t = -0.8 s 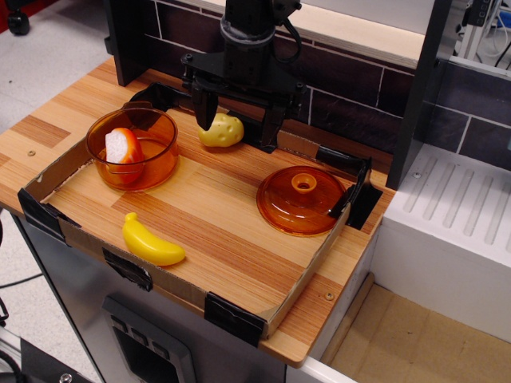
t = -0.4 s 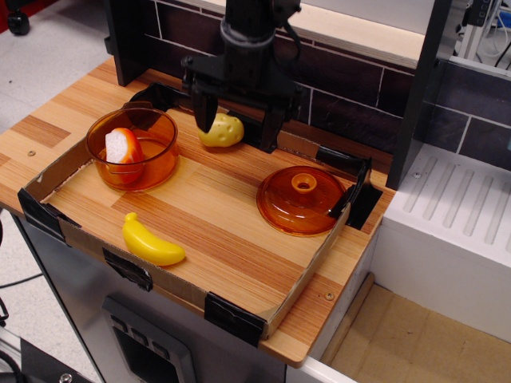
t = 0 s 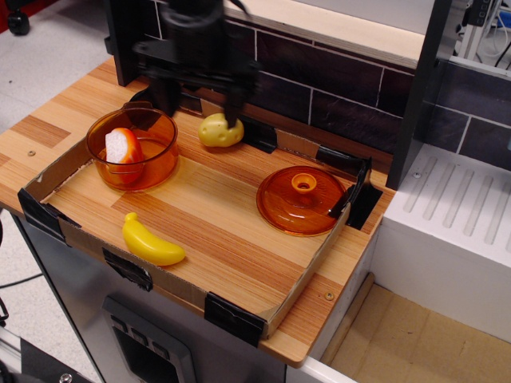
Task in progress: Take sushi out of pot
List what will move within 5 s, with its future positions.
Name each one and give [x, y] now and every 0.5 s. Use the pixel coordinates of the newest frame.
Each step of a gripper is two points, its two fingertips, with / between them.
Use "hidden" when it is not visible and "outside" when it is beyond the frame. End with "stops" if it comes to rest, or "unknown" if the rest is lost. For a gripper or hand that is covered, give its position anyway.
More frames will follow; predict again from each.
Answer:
salmon sushi piece: [124, 156] [124, 156] [124, 156] [124, 156] [125, 156] [127, 156] [130, 154] [133, 150] [122, 110] [159, 129] [220, 195]
black robot gripper: [168, 115]/[232, 127] [121, 117]/[183, 116] [97, 125]/[158, 115] [108, 141]/[169, 129] [108, 148]/[169, 139] [106, 150]/[167, 143] [108, 153]/[163, 146] [111, 155]/[158, 149] [99, 119]/[147, 112] [137, 137]/[188, 135] [198, 198]/[249, 204]

